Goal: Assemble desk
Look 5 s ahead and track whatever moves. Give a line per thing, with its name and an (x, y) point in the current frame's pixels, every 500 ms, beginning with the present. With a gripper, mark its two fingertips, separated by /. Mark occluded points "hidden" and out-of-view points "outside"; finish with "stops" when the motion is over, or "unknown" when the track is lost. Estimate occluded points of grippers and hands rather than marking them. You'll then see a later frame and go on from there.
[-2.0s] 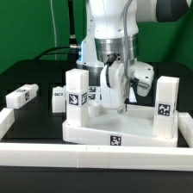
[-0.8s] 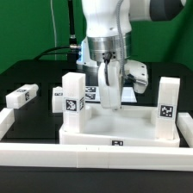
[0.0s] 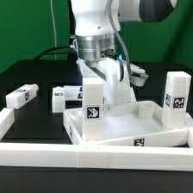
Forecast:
white desk top with attached legs: (127, 120) (123, 118) (128, 116) (130, 115) (131, 115) (130, 114) (124, 113) (111, 112) (114, 114) (129, 119) (132, 122)
gripper: (106, 109)/(107, 110) (94, 109)/(96, 110) (94, 110)/(97, 110) (96, 112)/(99, 112) (99, 114)/(102, 114) (96, 116)/(99, 115) (100, 121)/(102, 120) (103, 122)/(105, 121) (121, 129)/(121, 128) (137, 138)/(137, 137) (137, 140)/(137, 138)

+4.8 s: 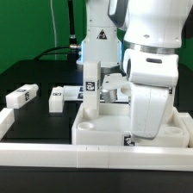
white desk top with attached legs: (131, 121) (133, 124) (134, 125) stops
gripper: (136, 139)/(136, 137) (141, 142)/(141, 140) (141, 145)/(141, 143) (141, 126)/(140, 113) (126, 111)/(128, 98) (112, 112)/(124, 100) (99, 109)/(124, 102) (68, 106)/(101, 101) (52, 108)/(86, 102) (23, 103)/(59, 98) (25, 100)/(60, 101)

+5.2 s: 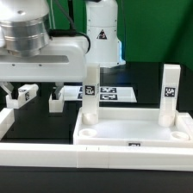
white desk top with attached legs: (134, 125) (134, 125) (134, 125) (134, 125) (133, 125) (129, 123) (126, 122) (123, 121) (122, 120) stops
white desk leg: (57, 100) (57, 100) (57, 100) (57, 100) (57, 100) (57, 100) (57, 100) (57, 100) (57, 100) (57, 100) (57, 93)
gripper: (18, 98)/(52, 99) (16, 97)/(49, 97) (18, 94)/(46, 93) (22, 93)/(50, 91) (32, 94)/(58, 92) (35, 97)/(61, 96) (40, 101)/(65, 101) (43, 103)/(68, 104) (45, 103)/(69, 103) (51, 103)/(62, 103) (47, 102)/(58, 101)

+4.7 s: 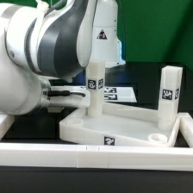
white desk leg: (58, 100) (57, 89) (53, 88) (47, 82) (41, 77) (38, 77) (42, 79) (76, 82) (101, 86) (124, 85) (147, 85)
gripper: (51, 103)/(62, 103) (46, 95)/(58, 94) (46, 92)/(58, 90) (37, 81)/(52, 78) (27, 78)/(43, 76) (26, 67)/(43, 65) (24, 66)/(41, 66) (86, 67)/(104, 66) (88, 68)/(106, 68) (123, 64)/(142, 63) (138, 68)/(157, 67)

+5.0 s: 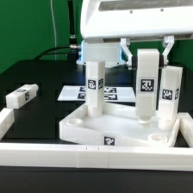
white desk leg: (147, 85) (151, 89) (159, 94) (165, 97) (164, 103) (164, 107) (161, 109) (159, 109) stops
gripper: (138, 68)/(157, 67) (139, 72)/(158, 71) (154, 76)/(172, 76) (158, 79)/(176, 79) (157, 85)/(175, 85) (157, 89)/(175, 89) (153, 93)/(176, 93) (144, 92)/(183, 92) (139, 75)/(180, 75) (143, 83)/(182, 81) (140, 86)/(179, 84)

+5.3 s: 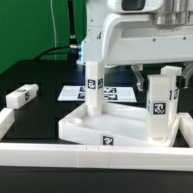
white desk leg: (158, 109) (161, 109) (161, 109) (162, 109) (162, 109) (162, 109) (162, 109) (162, 108) (163, 108) (165, 107) (166, 108)
gripper: (144, 89)/(182, 87) (154, 89)/(171, 88) (155, 88)/(173, 89) (159, 88)/(174, 91) (155, 87)/(179, 92) (147, 88)/(186, 92) (144, 92)/(184, 92) (151, 93)/(180, 91) (157, 93)/(173, 91) (157, 91)/(175, 92) (158, 92)/(175, 94)

